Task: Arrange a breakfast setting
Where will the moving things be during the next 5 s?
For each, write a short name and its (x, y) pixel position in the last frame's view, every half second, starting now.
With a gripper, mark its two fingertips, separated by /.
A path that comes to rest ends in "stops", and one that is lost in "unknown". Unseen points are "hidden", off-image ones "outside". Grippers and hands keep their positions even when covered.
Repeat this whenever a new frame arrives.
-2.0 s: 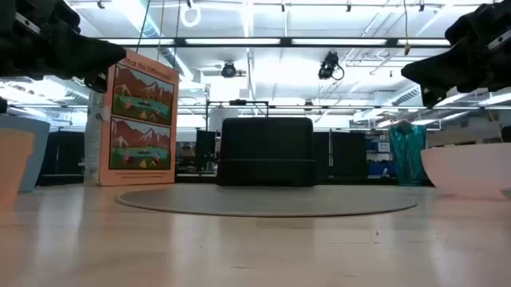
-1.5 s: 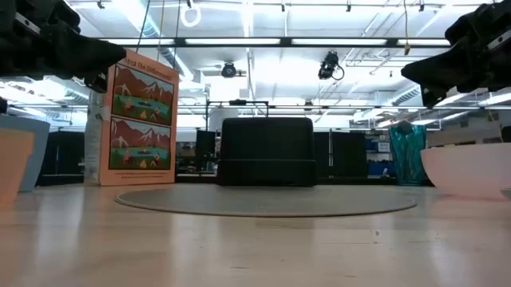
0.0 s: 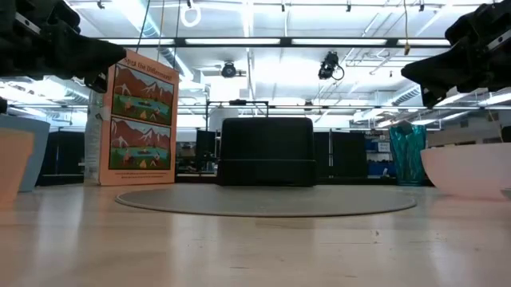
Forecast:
pale pink bowl: (481, 171) (481, 171) (481, 171) (481, 171) (481, 171) (481, 171) (473, 161) (458, 144) (388, 142) (283, 150) (282, 159)
robot's right gripper: (404, 71)/(401, 74) (404, 71)/(401, 74) (404, 71)/(401, 74) (392, 59)/(391, 61) (380, 75)/(380, 75) (411, 122)/(425, 124) (434, 168)/(451, 164) (437, 164)/(438, 164) (346, 80)/(346, 81) (310, 148)/(309, 148) (309, 149)/(304, 148)

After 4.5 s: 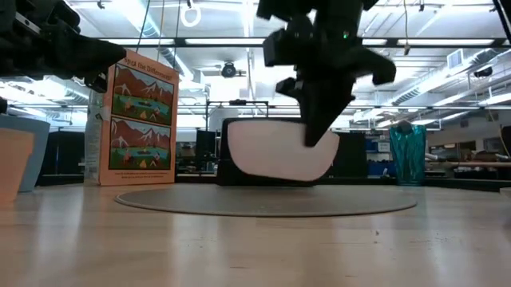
pale pink bowl: (283, 150) (282, 159) (282, 167) stops
gray plate: (507, 193) (507, 193) (507, 193) (507, 193) (507, 193) (507, 193) (505, 194) (469, 174) (383, 122) (298, 70) (229, 88)
robot's right gripper: (310, 148)/(309, 148) (309, 149)/(304, 148) (319, 48)/(322, 60) outside (504, 147)/outside outside outside outside outside outside (369, 1)/(364, 2)

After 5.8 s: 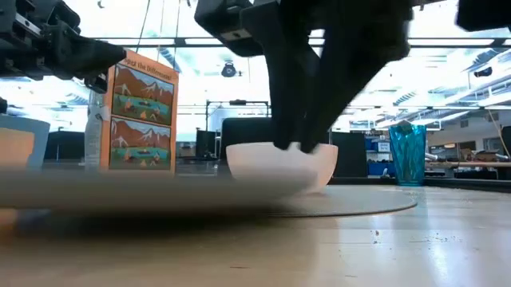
gray plate: (136, 191) (134, 207) stops
robot's right gripper: (316, 154)/(293, 151) outside (246, 45)/(249, 48) (276, 94)/(279, 96) (275, 114)/(276, 116) (277, 120)/(278, 121) (277, 124)/(280, 125) (276, 123)/(277, 124) (266, 62)/(266, 63) outside (256, 22)/(262, 31)

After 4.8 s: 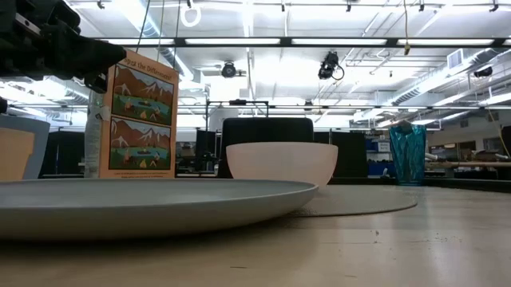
bagel half: hidden (189, 100) (181, 136) (177, 159) (165, 181) (159, 191) stops
robot's left gripper: (126, 55)/(124, 52) (126, 55)/(124, 52) (126, 55)/(124, 52) (126, 55)/(123, 52) (126, 55)/(123, 52) (125, 35)/(122, 30) (128, 0)/outside outside outside stops
robot's right gripper: outside (227, 87)/(234, 96) (215, 121)/(223, 131) (207, 138)/(218, 150) (195, 115)/(223, 148) outside/(277, 3) outside outside outside outside/(306, 10) (321, 12)/(315, 36)

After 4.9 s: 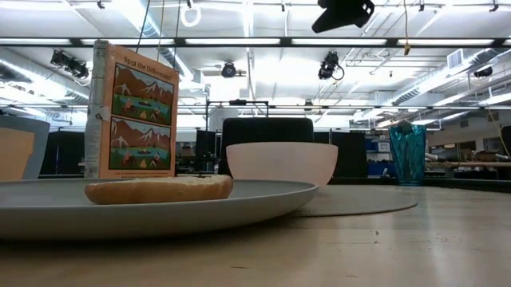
robot's right gripper: (320, 9)/(314, 32) (317, 13)/(314, 38) (321, 8)/(317, 37) (313, 18)/(311, 42) (312, 20)/(310, 44) (311, 34)/(310, 55) (311, 33)/(311, 55) (315, 35)/(313, 57) (320, 41)/(317, 61) (320, 41)/(317, 61) (328, 36)/(320, 60)

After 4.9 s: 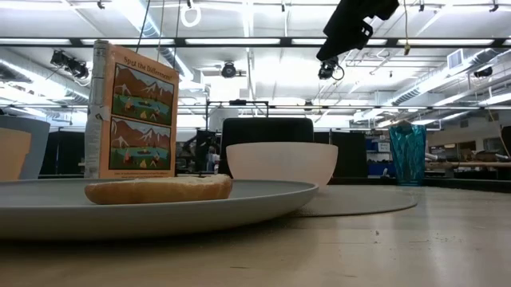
red apple: hidden hidden hidden hidden hidden hidden hidden hidden (201, 6) (209, 69) (214, 140)
robot's left gripper: outside outside outside outside outside outside outside outside outside (244, 54)/(246, 54) (220, 120)/(222, 120)
robot's right gripper: (326, 37)/(319, 60) (354, 40)/(340, 64) (370, 42)/(355, 66) (370, 43)/(355, 67) (371, 43)/(355, 66) (358, 39)/(342, 60) outside/(310, 3) outside outside outside outside

